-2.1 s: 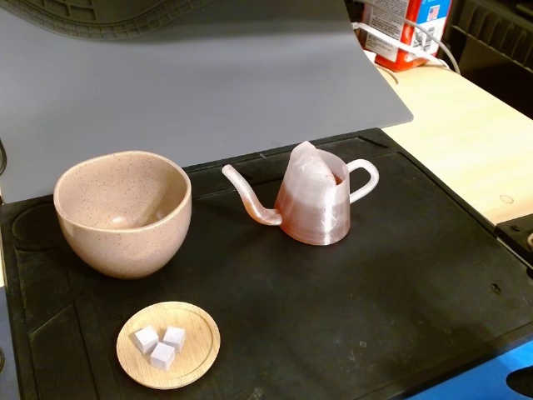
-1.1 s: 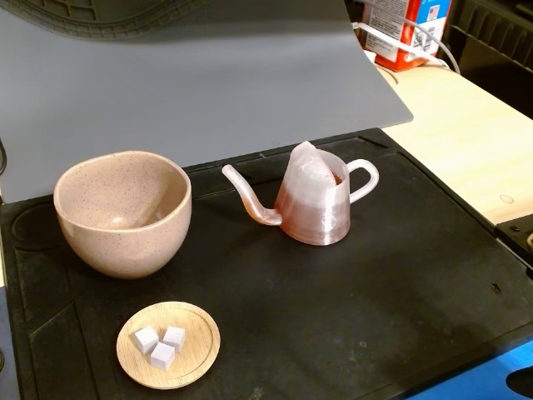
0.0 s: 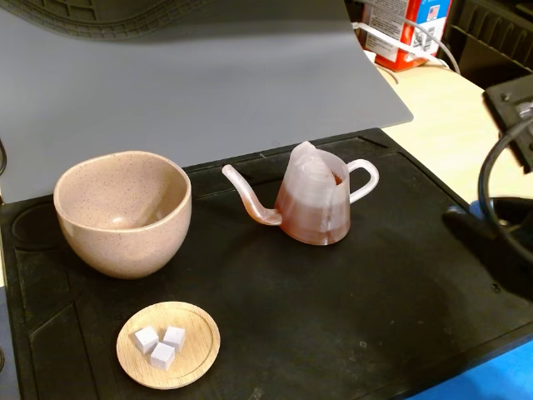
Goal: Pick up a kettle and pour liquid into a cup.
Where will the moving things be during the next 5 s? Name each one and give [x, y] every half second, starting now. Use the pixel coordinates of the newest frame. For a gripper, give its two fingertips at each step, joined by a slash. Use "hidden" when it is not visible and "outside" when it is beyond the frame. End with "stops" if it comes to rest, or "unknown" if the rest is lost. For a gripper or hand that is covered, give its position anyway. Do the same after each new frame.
translucent pink kettle: [309, 197] [309, 197] [309, 197] [309, 197] [309, 197] [309, 197] [309, 196] [301, 178] [281, 135] [279, 128] [281, 129]
gripper: [454, 204]/[438, 207] [400, 178]/[385, 182] [394, 148]/[372, 161] [370, 150]/[344, 166] [366, 151]/[342, 167] [363, 154]/[339, 169] [363, 153]/[346, 166] [368, 152]/[365, 154] [359, 81]/[356, 82] [335, 69]/[332, 72] [329, 74]/[327, 77]

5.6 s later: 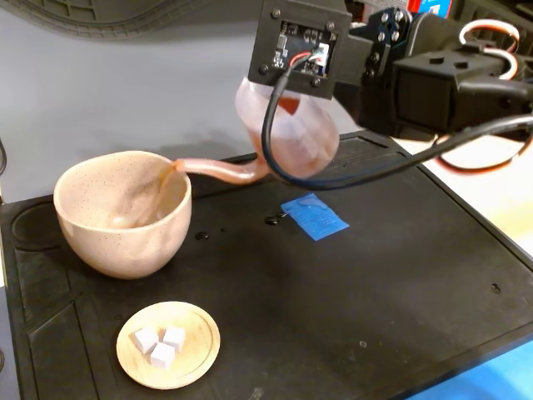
translucent pink kettle: [284, 130] [285, 112] [285, 112] [299, 112] [316, 112] [312, 140] [308, 168] [305, 191] [307, 192] stops
gripper: [316, 41]/[315, 45] [314, 17]/[313, 21] [314, 17]/[313, 21] [333, 17]/[330, 20] [377, 63]/[374, 65] [380, 130]/[378, 132] [365, 153]/[363, 155] [361, 146]/[359, 148] [363, 144]/[361, 147] [363, 145]/[360, 148] [361, 145]/[335, 173]

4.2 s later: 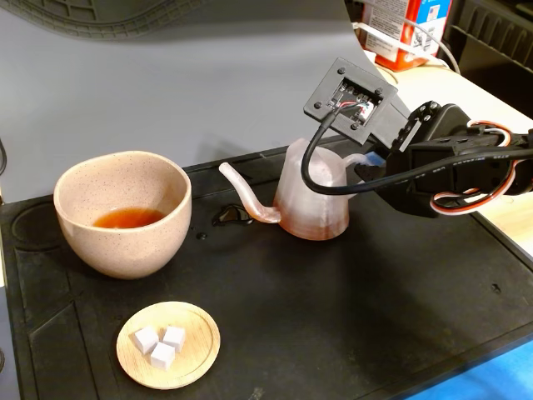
gripper: [363, 144]/[361, 147] [362, 145]/[340, 168] [360, 145]/[334, 174] [352, 156]/[327, 185] [354, 162]/[329, 191] [386, 168]/[360, 194] [448, 131]/[447, 131] [482, 139]/[481, 139] [494, 264]/[494, 264] outside outside

